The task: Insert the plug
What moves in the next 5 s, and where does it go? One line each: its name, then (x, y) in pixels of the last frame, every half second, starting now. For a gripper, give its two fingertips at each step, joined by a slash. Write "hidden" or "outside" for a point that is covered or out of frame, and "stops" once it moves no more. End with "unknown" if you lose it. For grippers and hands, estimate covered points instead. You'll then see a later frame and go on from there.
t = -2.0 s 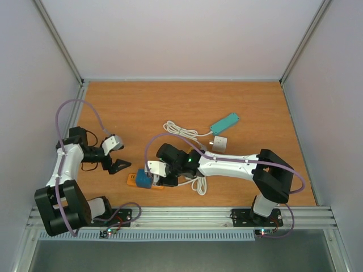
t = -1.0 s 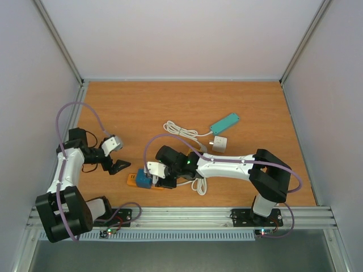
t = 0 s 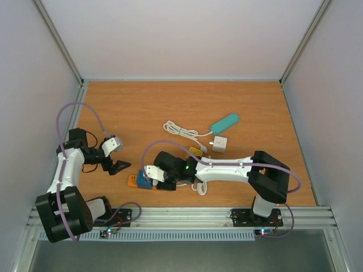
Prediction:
robot's left gripper: (122, 147)/(130, 164) (122, 147)/(130, 164) (123, 148)/(130, 166) (123, 149)/(129, 169) (125, 153)/(129, 175) (137, 156)/(137, 180) (158, 157)/(158, 177) (160, 161)/(159, 180) (159, 158)/(158, 180) (177, 167)/(172, 188) (175, 170)/(171, 184)
robot's right gripper: (158, 188)/(155, 176) (158, 189)/(155, 176) (158, 188)/(156, 176) (158, 187)/(155, 175) (170, 189)/(167, 167) (163, 169)/(168, 144) (174, 144)/(193, 125) (180, 141)/(200, 124) (180, 141)/(200, 123) (196, 114)/(221, 110) (211, 114)/(233, 118)

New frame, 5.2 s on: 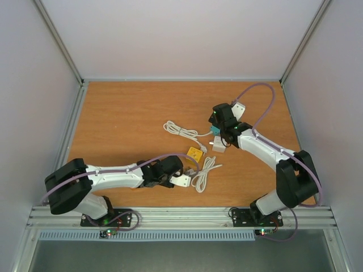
teal power strip: (225, 124) (224, 123) (221, 119) (215, 112) (199, 109) (186, 111) (178, 121) (175, 122) (176, 102) (173, 119) (168, 130)
robot's left gripper: (176, 165)/(173, 178) (168, 153)/(165, 168) (168, 151)/(165, 171) (162, 130)/(167, 155) (149, 110)/(160, 134) (155, 102)/(163, 123) (164, 117)/(168, 130) (155, 114)/(164, 125) (152, 105)/(166, 128) (155, 115)/(162, 130) (157, 121)/(160, 128)
robot's right gripper: (214, 116)/(235, 121) (214, 119)/(233, 124) (216, 120)/(229, 123) (213, 101)/(224, 104) (197, 91)/(204, 91) (182, 110)/(182, 112) (174, 118)/(174, 122) (170, 121)/(172, 123) (171, 98)/(171, 98) (167, 117)/(169, 120) (163, 127)/(166, 130)

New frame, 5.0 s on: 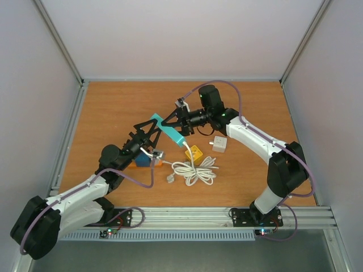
teal power strip: (168, 130) (168, 129) (169, 139) (176, 157) (182, 171) (184, 182) (185, 185) (183, 183) (176, 178) (167, 172) (160, 171)
robot's left gripper: (156, 120)/(160, 128) (158, 121)/(160, 126) (157, 123)/(157, 132) (167, 161)/(164, 173) (179, 138)/(181, 148) (177, 178)/(177, 182) (174, 178)/(172, 200) (175, 183)/(175, 192) (167, 167)/(167, 178) (155, 167)/(153, 178) (149, 166)/(145, 177)
robot's right gripper: (163, 127)/(166, 130) (163, 127)/(166, 129) (179, 109)/(193, 114) (195, 98)/(214, 103) (206, 94)/(225, 99) (205, 101)/(224, 107) (206, 110)/(224, 115) (205, 111)/(223, 115) (193, 129)/(210, 124) (173, 165)/(180, 143) (168, 187)/(170, 163)

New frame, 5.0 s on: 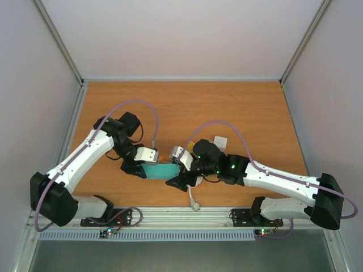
teal power strip: (159, 171) (159, 171) (160, 159) (162, 139) (161, 128) (157, 126) (157, 122) (162, 126) (174, 146) (191, 143) (202, 151)
robot's left gripper: (149, 166)/(145, 177) (149, 167)/(145, 177) (148, 166)/(144, 177) (145, 127)/(148, 153) (147, 117)/(150, 137) (146, 120)/(148, 128) (145, 118)/(148, 123) (149, 110)/(150, 121) (164, 148)/(161, 161) (181, 132)/(183, 144) (185, 151)/(188, 162)
robot's right gripper: (168, 187)/(170, 163) (165, 182)/(166, 163) (165, 181)/(165, 169) (165, 148)/(171, 143) (163, 135)/(167, 136) (160, 132)/(163, 135) (160, 131)/(163, 133) (163, 122)/(169, 124) (185, 104)/(204, 106) (203, 101)/(223, 105) (205, 107)/(225, 110)

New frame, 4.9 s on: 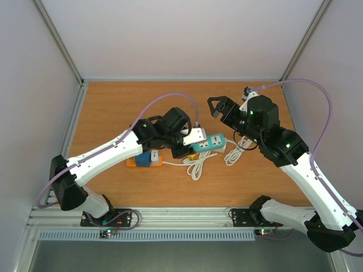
teal power strip: (206, 144) (186, 172) (181, 178) (174, 188) (174, 189) (174, 181) (171, 178) (169, 177) (169, 180) (169, 182) (167, 185)
robot's left gripper: (191, 141)/(194, 152) (172, 173)/(174, 184) (170, 176)/(171, 187) (163, 184)/(163, 195) (163, 186)/(163, 197) (163, 175)/(164, 185) (161, 174)/(162, 185) (158, 173)/(159, 184) (159, 175)/(158, 185) (161, 177)/(158, 192) (170, 151)/(167, 174)
robot's right gripper: (206, 104)/(226, 107) (201, 118)/(221, 120) (196, 127)/(216, 129) (197, 138)/(213, 139) (198, 144)/(213, 145) (209, 162)/(222, 164) (220, 170)/(233, 173) (219, 177)/(227, 178) (205, 159)/(217, 159) (190, 138)/(211, 137) (189, 123)/(210, 124)

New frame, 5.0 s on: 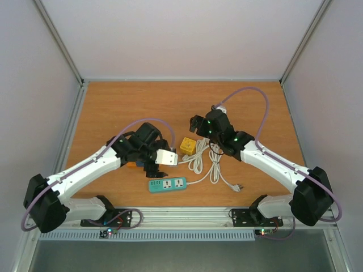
yellow cube adapter: (188, 146) (188, 146) (188, 146) (189, 147) (182, 134) (182, 136) (183, 138) (183, 140) (177, 134) (172, 133) (170, 139)
robot's left gripper: (169, 151)/(167, 175) (182, 134)/(179, 155) (189, 137)/(183, 152) (187, 141)/(183, 152) (178, 126)/(176, 141) (178, 126)/(177, 144) (178, 129)/(176, 147) (178, 131)/(176, 149) (174, 126)/(173, 155) (166, 125)/(168, 152) (168, 131)/(169, 152)
robot's right gripper: (189, 124)/(210, 124) (203, 121)/(222, 124) (204, 122)/(220, 125) (204, 122)/(218, 124) (198, 126)/(210, 127) (192, 147)/(189, 138) (193, 151)/(183, 145) (189, 151)/(181, 147) (182, 144)/(177, 141) (175, 141)/(181, 138) (166, 149)/(176, 145)

